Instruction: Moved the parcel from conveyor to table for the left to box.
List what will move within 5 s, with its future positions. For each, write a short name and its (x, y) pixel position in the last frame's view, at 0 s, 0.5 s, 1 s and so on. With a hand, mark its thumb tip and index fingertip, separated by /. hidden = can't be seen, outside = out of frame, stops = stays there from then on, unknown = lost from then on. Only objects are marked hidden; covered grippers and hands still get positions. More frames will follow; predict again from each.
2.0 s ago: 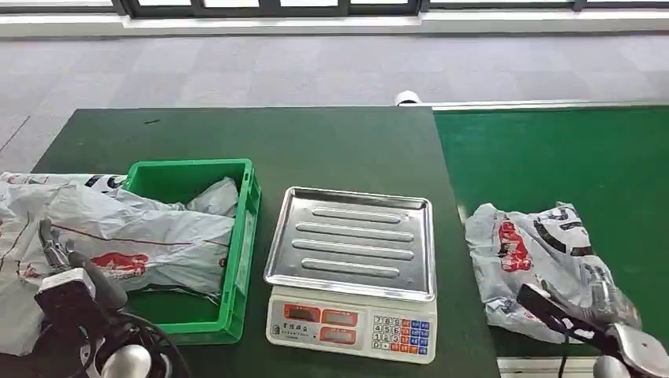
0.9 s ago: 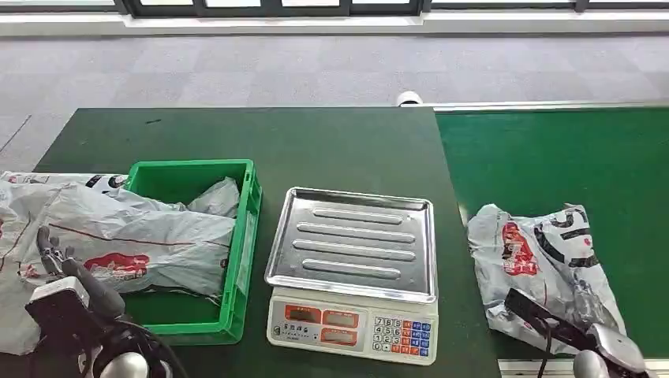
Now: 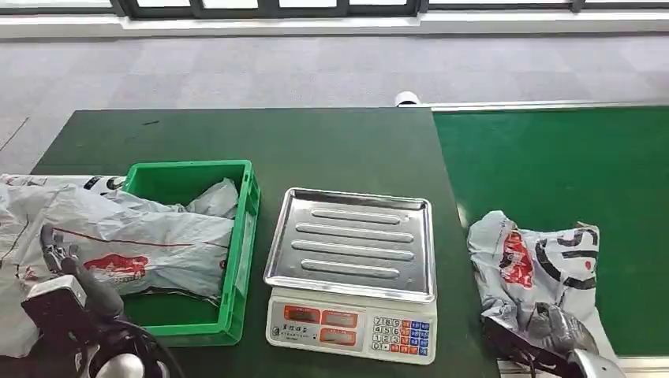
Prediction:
grey plastic parcel with red and black print: (540, 283) (540, 289) (536, 282) (489, 238) (476, 197) (463, 156) (428, 115) (320, 155) (300, 195) (306, 211) (312, 220)
left robot hand: (67, 263)/(47, 226) (66, 262)/(47, 224) (64, 267)/(46, 229) (61, 269)/(42, 231) (71, 264)/(53, 226) (82, 259)/(64, 221) (101, 245)/(85, 208) (117, 232)/(103, 197) (119, 229)/(108, 194) (120, 227)/(117, 191) (118, 225)/(118, 187)
right robot hand: (526, 324)/(539, 304) (509, 321)/(521, 301) (499, 280)/(509, 263) (506, 237)/(515, 222) (518, 202)/(529, 186) (531, 167)/(543, 150) (500, 121)/(509, 107) (380, 139)/(386, 122) (322, 184)/(328, 166) (321, 227)/(336, 183) (333, 265)/(357, 190)

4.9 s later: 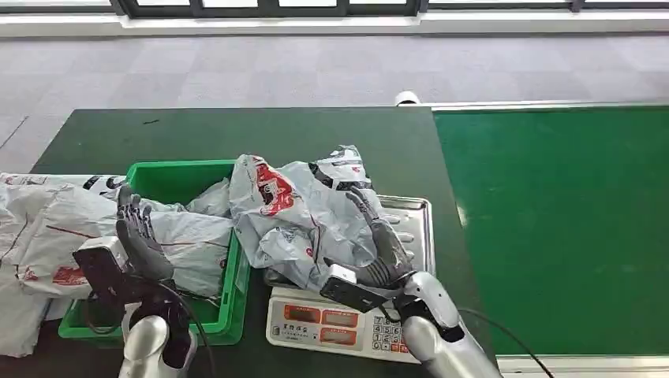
grey plastic parcel with red and black print: (311, 219) (314, 221) (315, 221) (316, 219) (318, 217) (321, 218) (323, 219) (309, 217) (297, 217) (212, 221) (126, 225)
left robot hand: (121, 224)/(124, 188) (104, 227)/(92, 183) (310, 212)/(285, 139) (327, 246)/(335, 184) (342, 272)/(375, 221) (349, 267)/(376, 225) (355, 261)/(378, 230) (334, 256)/(348, 240) (329, 252)/(343, 236) (260, 232)/(260, 216) (190, 212)/(177, 196)
right robot hand: (328, 261)/(350, 190) (354, 282)/(385, 192) (397, 268)/(435, 158) (396, 243)/(435, 129) (393, 223)/(433, 107) (385, 223)/(424, 107) (377, 222)/(415, 107) (365, 222)/(403, 102) (367, 216)/(405, 93) (375, 226)/(421, 103) (383, 235)/(437, 112)

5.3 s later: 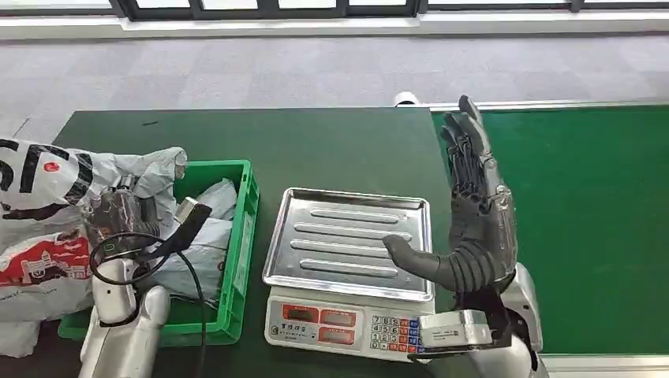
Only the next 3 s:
left robot hand: (148, 200)/(128, 184) (144, 207)/(116, 182) (116, 215)/(85, 187) (71, 228)/(52, 191) (71, 249)/(79, 178) (100, 273)/(134, 163) (122, 292)/(179, 150)
right robot hand: (388, 241)/(447, 118) (383, 227)/(442, 105) (380, 219)/(440, 101) (380, 221)/(442, 111) (390, 223)/(438, 126) (410, 220)/(424, 150) (426, 217)/(413, 170)

